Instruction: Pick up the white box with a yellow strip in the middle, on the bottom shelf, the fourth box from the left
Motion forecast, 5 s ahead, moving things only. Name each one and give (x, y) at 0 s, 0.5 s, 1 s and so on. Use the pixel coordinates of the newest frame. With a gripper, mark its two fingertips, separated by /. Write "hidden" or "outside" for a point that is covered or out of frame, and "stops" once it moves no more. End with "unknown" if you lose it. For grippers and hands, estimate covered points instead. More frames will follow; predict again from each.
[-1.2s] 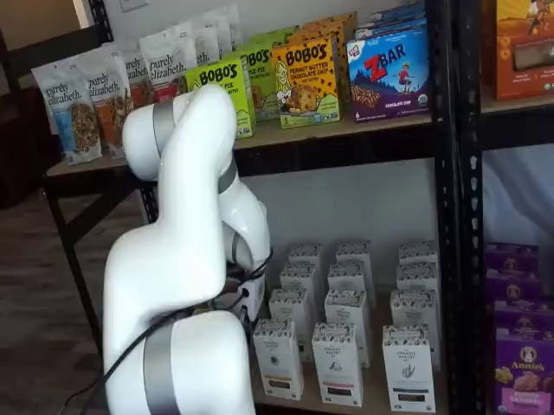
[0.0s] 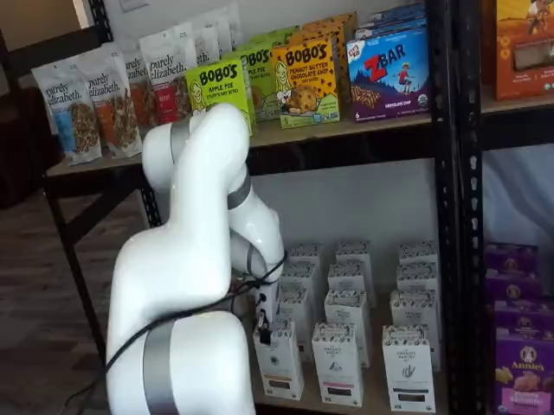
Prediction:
gripper: (266, 335)/(274, 308) (271, 335)/(279, 309) (271, 339)/(279, 315) (271, 345)/(278, 321) (269, 338)/(276, 313) (270, 338)/(277, 313) (269, 341)/(276, 317) (272, 347)/(279, 322) (274, 350)/(281, 325) (276, 347)/(283, 322) (277, 344)/(283, 325)

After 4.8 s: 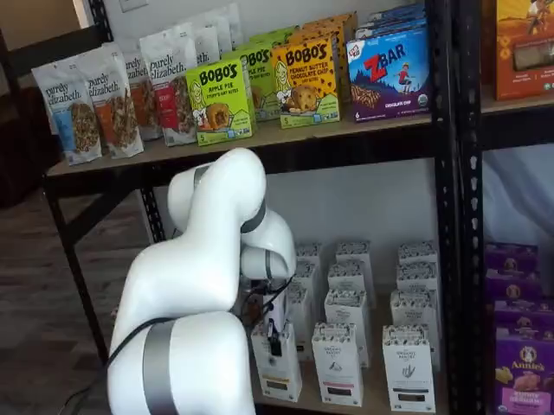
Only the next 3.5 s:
white box with yellow strip: (276, 361) (277, 361) (277, 361) (277, 361) (276, 368) (273, 378) (263, 378) (252, 378)
gripper: (277, 345)/(283, 325) (278, 343)/(283, 325) (278, 344)/(283, 327) (279, 343)/(283, 330) (278, 349)/(282, 335) (275, 358)/(280, 344) (263, 371)/(268, 354) (250, 367)/(256, 349)

